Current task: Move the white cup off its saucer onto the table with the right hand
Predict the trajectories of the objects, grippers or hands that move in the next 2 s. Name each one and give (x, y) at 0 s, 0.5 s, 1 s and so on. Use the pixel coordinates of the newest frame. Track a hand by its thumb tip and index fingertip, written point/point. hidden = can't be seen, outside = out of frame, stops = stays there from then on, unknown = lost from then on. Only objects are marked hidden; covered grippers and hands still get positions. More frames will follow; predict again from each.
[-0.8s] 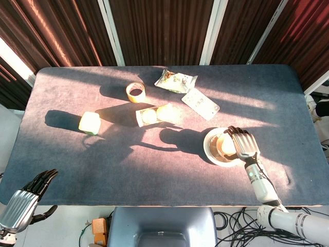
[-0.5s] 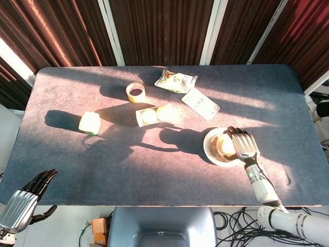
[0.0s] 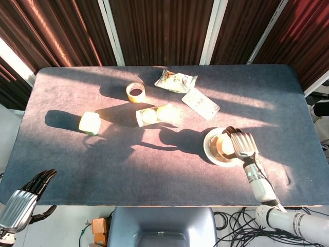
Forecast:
white cup: (231, 145) (224, 145) (210, 146) (185, 157) (180, 160)
right hand: (223, 154)/(222, 133) (215, 154)/(214, 134) (202, 155)/(201, 136) (179, 166)/(177, 148) (177, 170)/(172, 142)

